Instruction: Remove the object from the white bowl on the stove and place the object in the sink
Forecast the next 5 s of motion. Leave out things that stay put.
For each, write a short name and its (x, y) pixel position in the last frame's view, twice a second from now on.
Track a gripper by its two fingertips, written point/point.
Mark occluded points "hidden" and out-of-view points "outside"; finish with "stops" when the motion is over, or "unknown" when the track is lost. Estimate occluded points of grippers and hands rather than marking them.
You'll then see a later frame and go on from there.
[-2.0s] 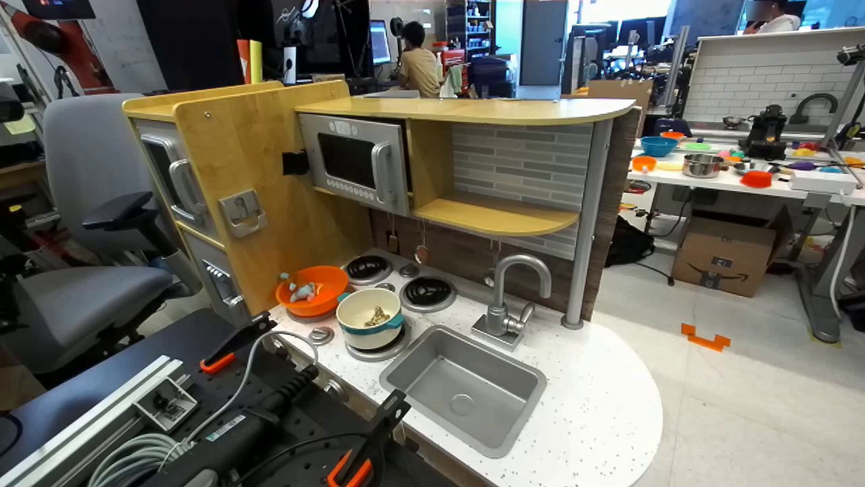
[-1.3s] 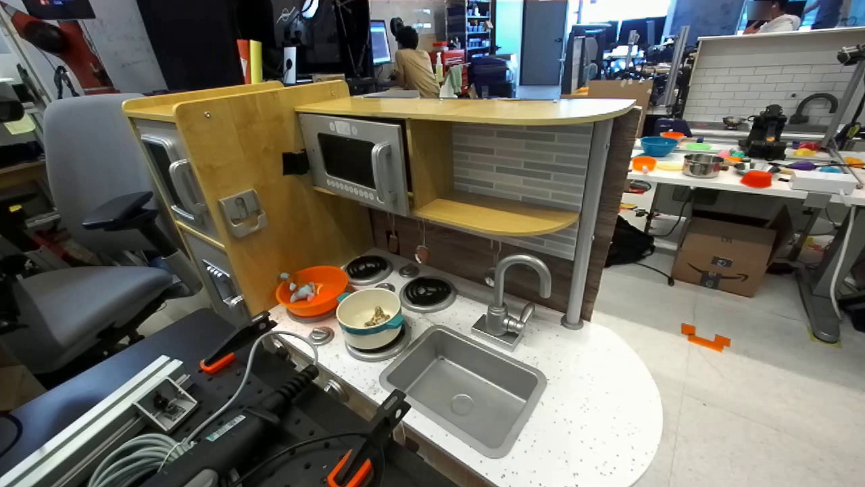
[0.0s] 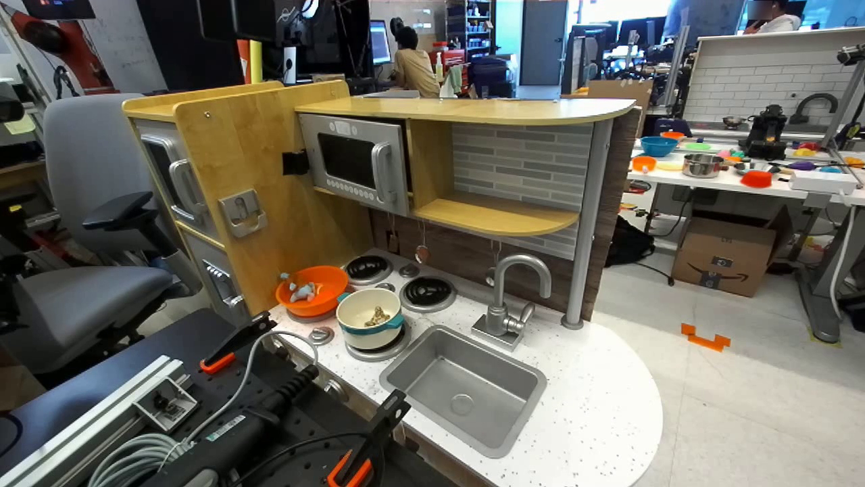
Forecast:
gripper: (254, 33)/(220, 39) (293, 171)/(252, 154) (321, 232)/(278, 213) (340, 253)/(297, 238) (351, 269)/(309, 257) (373, 279)/(330, 272) (381, 296)/(340, 289) (388, 309)/(347, 303) (383, 305)/(343, 304) (379, 306)/(340, 308) (391, 304)/(352, 307)

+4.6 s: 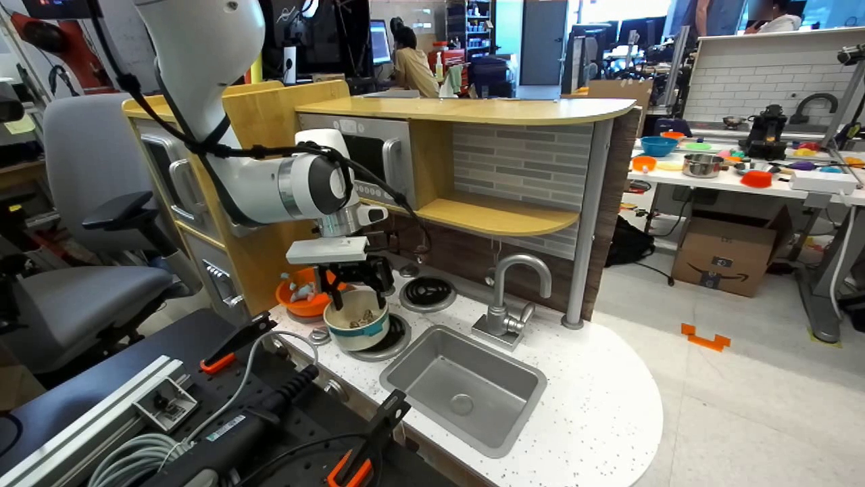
spotted leopard plush toy: (364, 321) (366, 320) (368, 319) (367, 314) (366, 299) (355, 286) (372, 321) (406, 346) (433, 358) (446, 379) (452, 395)
gripper: (381, 305)/(342, 307) (392, 306)/(353, 309) (385, 323)/(356, 325) (377, 325)/(369, 326) (374, 299)/(368, 300) (364, 286)/(358, 286) (380, 318)/(373, 318) (416, 347)/(410, 346) (443, 357)/(436, 355) (458, 380)/(451, 378) (460, 398)/(454, 396)

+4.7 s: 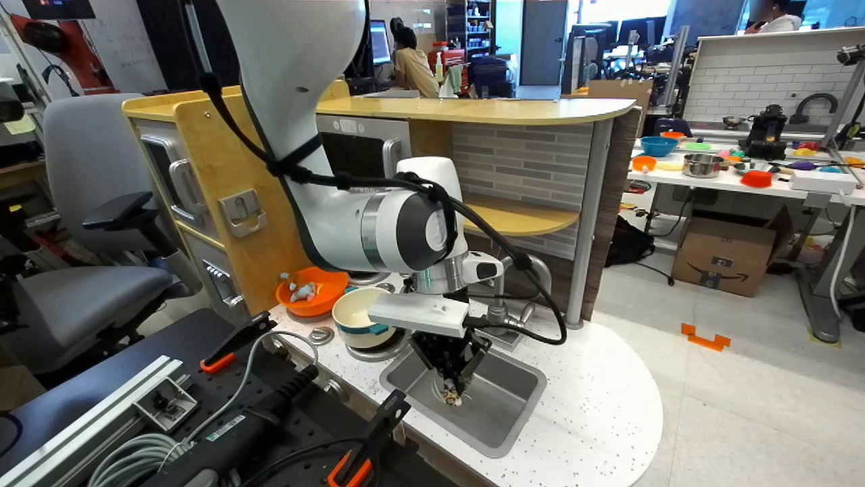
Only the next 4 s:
spotted leopard plush toy: (450, 391) (454, 399) (458, 405) stops
gripper: (459, 391)/(452, 389) (463, 401)/(456, 400) (476, 400)/(445, 396) (482, 379)/(436, 376) (466, 369)/(417, 365) (437, 327)/(387, 324) (388, 288)/(340, 283) (357, 286)/(316, 272) (347, 277)/(307, 264)

